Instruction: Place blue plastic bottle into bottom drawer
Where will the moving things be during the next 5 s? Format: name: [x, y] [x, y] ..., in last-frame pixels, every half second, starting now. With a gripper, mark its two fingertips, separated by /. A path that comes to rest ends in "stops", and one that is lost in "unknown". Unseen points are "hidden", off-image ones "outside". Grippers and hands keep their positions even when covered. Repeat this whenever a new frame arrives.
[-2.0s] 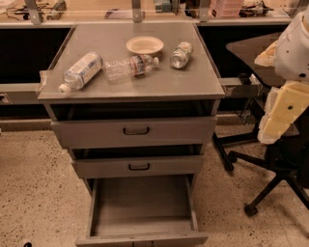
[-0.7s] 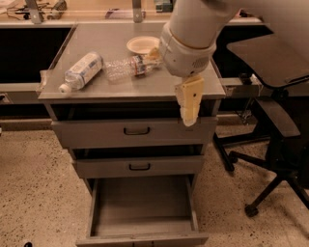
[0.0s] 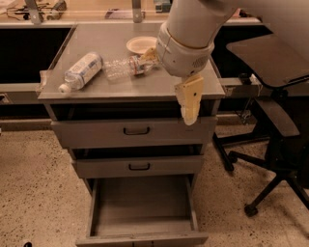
blue-labelled plastic bottle: [83, 72] [83, 72] [83, 72] [83, 72] [83, 72] [83, 72] [83, 72] [82, 73] [84, 73] [79, 64] [75, 55]
robot gripper with yellow fingers: [189, 123]/[140, 60] [179, 111]/[129, 53] [165, 97]/[113, 48] [148, 81]/[94, 43] [131, 66]/[76, 38] [118, 70]/[62, 45] [104, 75]/[52, 54] [99, 81]/[56, 63] [91, 86]/[64, 70] [84, 79]/[59, 57] [78, 72]/[55, 44]

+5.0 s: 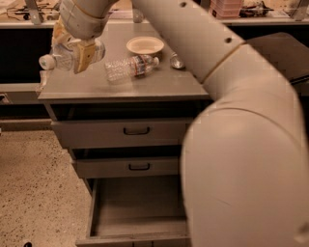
blue-labelled plastic bottle: [75, 55] [99, 90] [124, 124] [135, 135] [136, 135] [147, 148] [156, 169] [154, 178] [152, 186] [149, 201] [147, 203]
robot gripper with yellow fingers: [78, 72]/[55, 44] [98, 104]/[83, 76] [119, 136]/[112, 108] [129, 145]/[125, 120] [129, 144]/[127, 120] [140, 157]/[142, 133] [150, 176]/[154, 154] [148, 184]/[152, 164] [147, 192]/[150, 173] [147, 207]/[148, 189] [144, 209]/[146, 191]

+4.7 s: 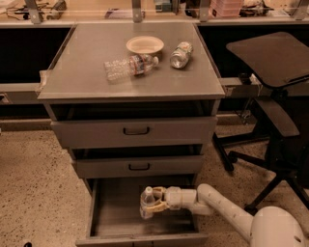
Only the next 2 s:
blue-labelled plastic bottle: [147, 204] [146, 202] [143, 201] [137, 202] [131, 206]
robot gripper with yellow fingers: [145, 210]/[146, 192] [144, 208]/[145, 191] [139, 207]/[141, 190] [133, 209]/[135, 192] [127, 216]/[128, 197]

